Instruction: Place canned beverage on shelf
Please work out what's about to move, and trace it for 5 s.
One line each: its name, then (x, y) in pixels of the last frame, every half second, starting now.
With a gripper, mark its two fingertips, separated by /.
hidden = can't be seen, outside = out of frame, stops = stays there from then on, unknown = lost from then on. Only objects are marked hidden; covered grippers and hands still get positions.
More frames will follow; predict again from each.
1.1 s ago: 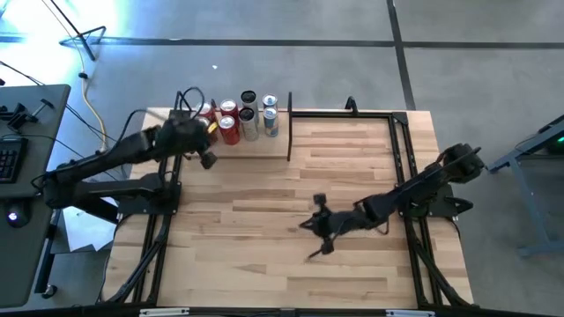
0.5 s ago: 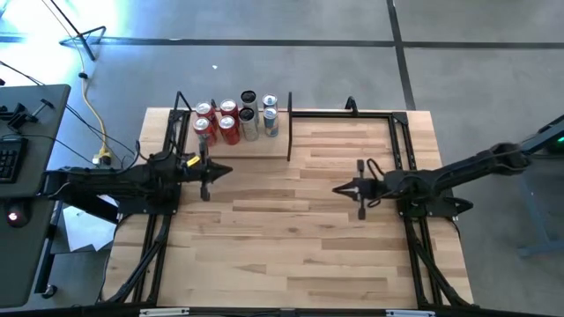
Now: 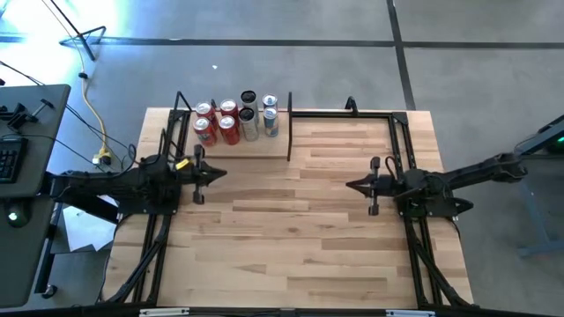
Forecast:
robot's right gripper: (346, 184)/(346, 184) (348, 178)/(348, 178) (353, 172)/(353, 172) (354, 171)/(354, 171) (354, 169)/(354, 169) (355, 163)/(355, 163) stops

